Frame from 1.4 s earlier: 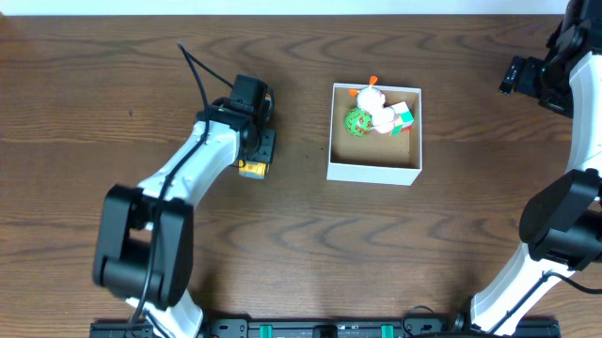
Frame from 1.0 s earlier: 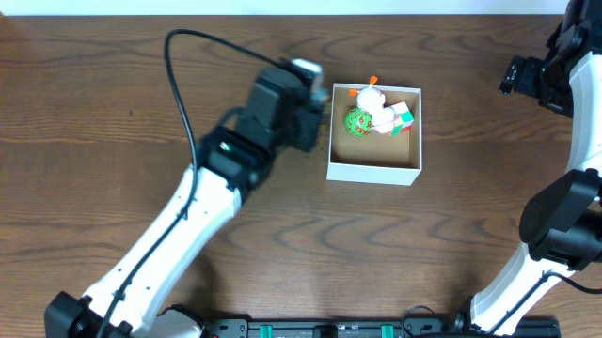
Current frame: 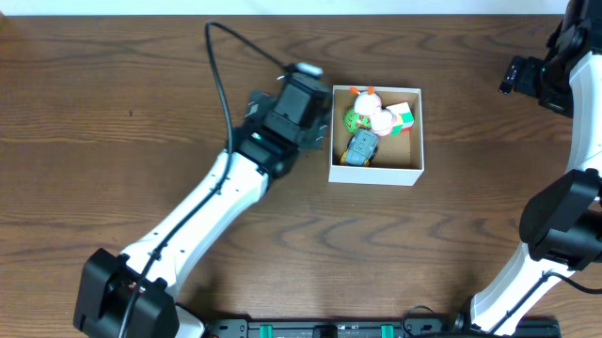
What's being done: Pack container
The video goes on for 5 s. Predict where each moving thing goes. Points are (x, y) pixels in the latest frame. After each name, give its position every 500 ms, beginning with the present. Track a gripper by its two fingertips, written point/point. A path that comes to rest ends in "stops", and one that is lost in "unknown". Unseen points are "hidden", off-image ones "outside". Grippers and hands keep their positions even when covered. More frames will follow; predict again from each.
robot's left gripper: (263, 101)/(308, 118) (226, 104)/(272, 116) (215, 89)/(259, 96) (231, 101)/(271, 107) (236, 88)/(275, 94) (239, 95)/(277, 102) (239, 94)/(276, 101) (241, 96)/(275, 102) (245, 98)/(272, 104) (246, 98)/(266, 103) (249, 73)/(271, 79)

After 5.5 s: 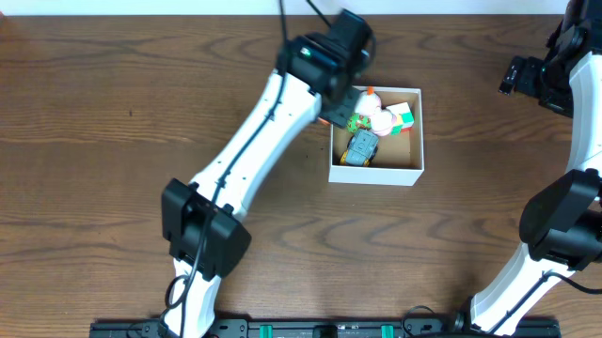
small orange ribbed toy: (328, 114) (367, 142) (396, 144) stops
robot's left gripper: (324, 100)/(346, 114) (365, 121)/(387, 139) (343, 113)/(377, 136) (237, 101)/(283, 112) (176, 111)/(233, 115) (160, 195)/(218, 199) (164, 221)/(218, 219) (188, 186)/(239, 199) (173, 186)/(225, 197) (156, 174)/(214, 183) (168, 180)/(220, 189)

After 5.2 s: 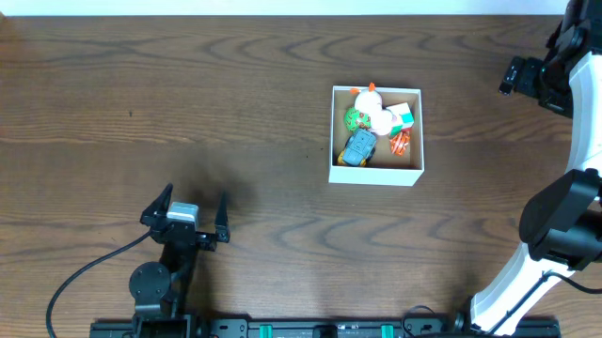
robot's right gripper: (508, 91)/(556, 109) (508, 91)/(556, 109) (508, 91)/(556, 109) (508, 91)/(556, 109) (467, 68)/(520, 79) (443, 79)/(505, 82) (449, 115)/(510, 117) (442, 177)/(498, 172) (431, 189)/(484, 181) stops

